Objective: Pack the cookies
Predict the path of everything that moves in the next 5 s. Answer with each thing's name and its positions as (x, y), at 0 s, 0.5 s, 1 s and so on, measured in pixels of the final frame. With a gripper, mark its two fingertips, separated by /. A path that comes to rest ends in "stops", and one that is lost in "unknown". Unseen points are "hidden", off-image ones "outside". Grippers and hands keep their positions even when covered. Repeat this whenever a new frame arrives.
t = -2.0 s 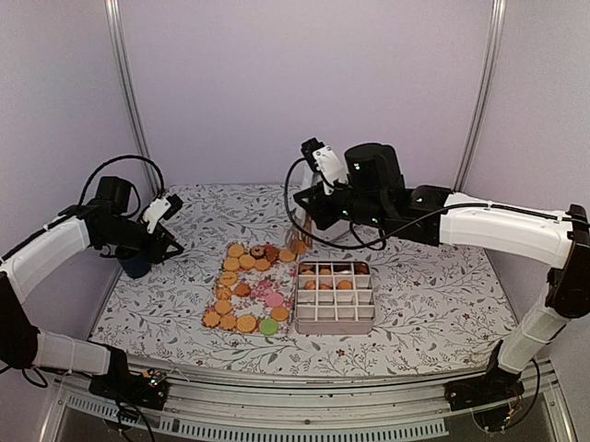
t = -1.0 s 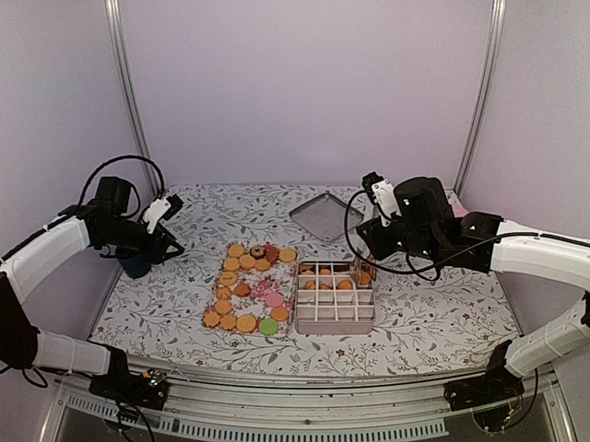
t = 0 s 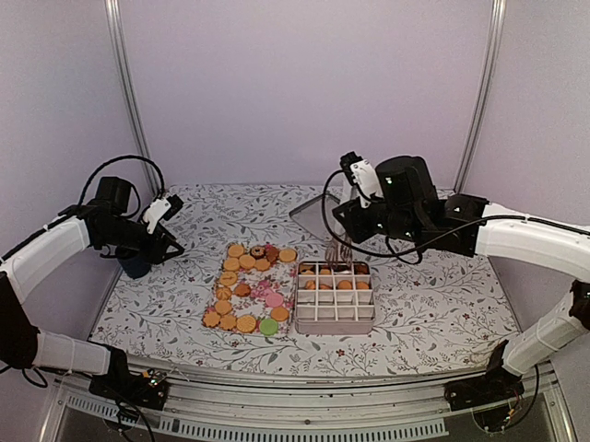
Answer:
white-handled tongs: (343, 228) (224, 251) (216, 271) (221, 274) (237, 269) (278, 246) (307, 252) (313, 258) (285, 249) (228, 255) (223, 263)
golden swirl cookie: (223, 307) (223, 307) (224, 306) (224, 306) (237, 299) (275, 275) (302, 282) (308, 295) (307, 301) stops
robot's right gripper: (332, 214)/(345, 208) (214, 239)/(224, 230) (201, 264)/(211, 254) (203, 270)/(212, 260) (213, 264)/(219, 258) (258, 218)/(266, 213) (308, 244)/(316, 239) (306, 245)/(318, 239) (291, 227)/(304, 221) (223, 239)/(234, 231) (213, 250)/(223, 241)

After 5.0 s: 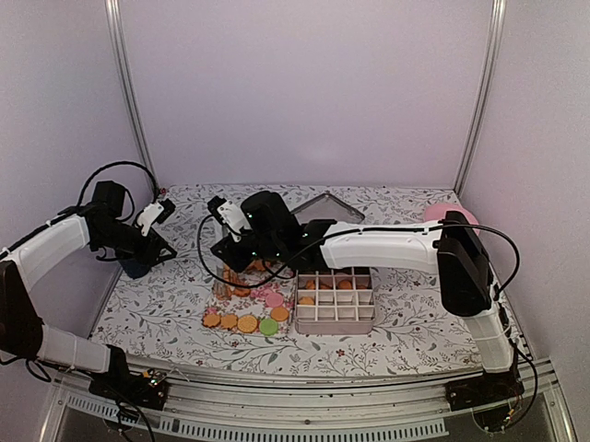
white-handled tongs: (223, 263) (222, 263) (220, 264) (222, 264) (222, 266) (221, 266) (220, 266) (221, 265) (228, 248) (306, 250) (323, 261)
golden swirl cookie: (223, 294) (223, 294) (223, 293) (223, 293) (222, 293) (223, 293) (224, 294) (225, 293) (227, 279) (301, 280) (318, 292)
robot's right gripper: (213, 250)/(223, 242) (210, 250)/(220, 241) (206, 255)/(216, 245) (212, 260)/(222, 251) (212, 265)/(223, 254) (199, 247)/(209, 235) (203, 260)/(212, 249) (205, 261)/(213, 252) (216, 245)/(225, 236) (300, 231)/(310, 223) (326, 245)/(337, 239)

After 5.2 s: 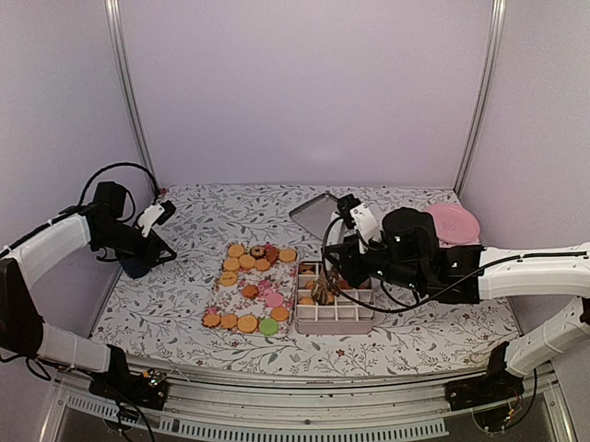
white-handled tongs: (327, 264) (327, 265) (324, 259) (324, 252) (328, 260) (300, 255) (250, 252) (242, 261) (243, 262) (245, 264) (272, 259)
brown flower cookie: (250, 291) (250, 291) (250, 291) (250, 291) (250, 291) (250, 291) (250, 291) (250, 291) (250, 291) (250, 291) (272, 286)
robot's right gripper: (324, 250)/(334, 243) (319, 256)/(333, 247) (316, 244)/(329, 236) (316, 238)/(328, 230) (322, 248)/(328, 244) (303, 233)/(311, 227) (233, 243)/(244, 233) (233, 251)/(244, 241) (230, 253)/(240, 244) (234, 258)/(242, 251) (244, 234)/(253, 226)

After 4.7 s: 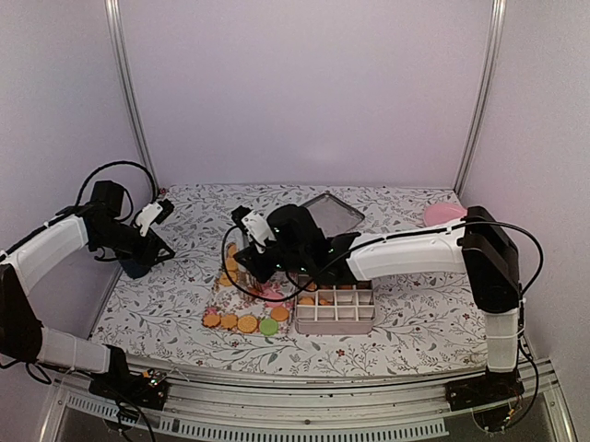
white-handled tongs: (246, 264) (295, 253) (335, 256) (342, 263) (342, 270) (331, 286) (326, 292) (326, 292) (326, 292) (327, 294) (328, 273)
brown flower cookie: (251, 291) (292, 282) (327, 285) (337, 294) (344, 300) (345, 301) (345, 301) (345, 301) hidden hidden (346, 302)
robot's left gripper: (165, 246)/(173, 255) (165, 246)/(174, 255) (166, 247)/(175, 255) (166, 247)/(175, 255) (166, 247)/(174, 255) (166, 247)/(174, 255) (173, 248)/(181, 257) (229, 252)/(235, 260) (277, 275)/(282, 284) (295, 290)/(299, 298) (295, 289)/(299, 298)
robot's right gripper: (236, 257)/(244, 250) (279, 224)/(289, 217) (334, 242)/(344, 236) (339, 253)/(350, 247) (338, 251)/(352, 243) (303, 221)/(311, 217) (327, 225)/(342, 216) (351, 287)/(363, 271) (330, 294)/(338, 281) (330, 283)/(331, 282) (332, 263)/(334, 261)

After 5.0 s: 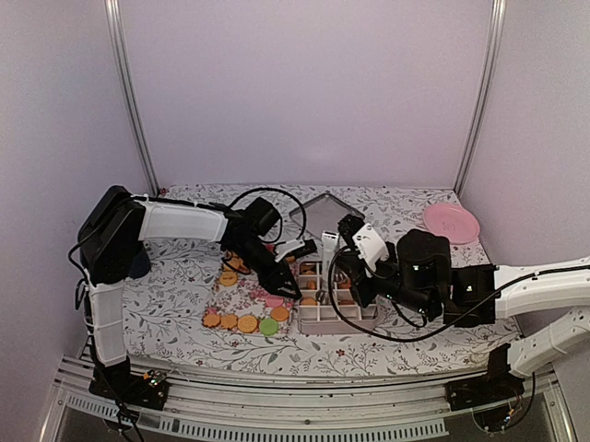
white-handled tongs: (328, 271) (322, 257) (279, 244) (259, 240) (259, 241) (260, 243) (259, 244) (258, 245) (269, 256) (272, 255) (272, 269)
robot's left gripper: (295, 289)/(299, 298) (263, 252)/(269, 274) (254, 267)/(249, 286) (251, 277)/(249, 283) (250, 282)/(250, 282) (250, 284)/(250, 284) (250, 284)/(250, 284) (249, 284)/(249, 284) (248, 273)/(246, 287) (214, 243)/(219, 259) (192, 233)/(201, 249)
robot's right gripper: (334, 259)/(335, 258) (328, 246)/(330, 245) (275, 230)/(276, 229) (264, 230)/(265, 229) (265, 231)/(281, 221) (278, 237)/(284, 220) (259, 242)/(265, 232) (254, 239)/(259, 231) (265, 252)/(269, 248) (267, 248)/(273, 243) (262, 263)/(270, 257)

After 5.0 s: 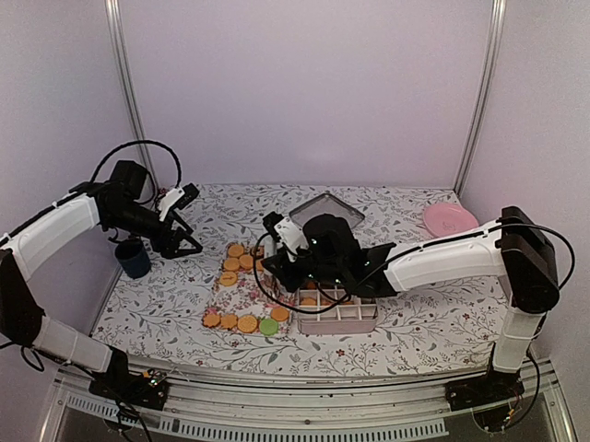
white-handled tongs: (272, 271) (270, 275) (270, 275) (269, 277) (268, 275) (270, 274) (270, 279) (272, 273) (275, 267) (279, 264) (284, 262)
robot's left gripper: (192, 233)/(201, 249) (188, 235)/(198, 250) (188, 236)/(198, 251) (188, 235)/(198, 249) (187, 234)/(197, 249) (186, 234)/(196, 249) (186, 232)/(195, 248) (184, 231)/(193, 247) (184, 236)/(194, 252) (194, 239)/(203, 255) (248, 239)/(261, 251)
robot's right gripper: (263, 264)/(270, 257) (257, 267)/(268, 258) (258, 266)/(269, 256) (258, 266)/(270, 256) (256, 263)/(269, 251) (260, 261)/(273, 252) (263, 276)/(279, 263) (269, 269)/(274, 266) (265, 250)/(270, 246) (274, 257)/(283, 251) (302, 231)/(317, 227)

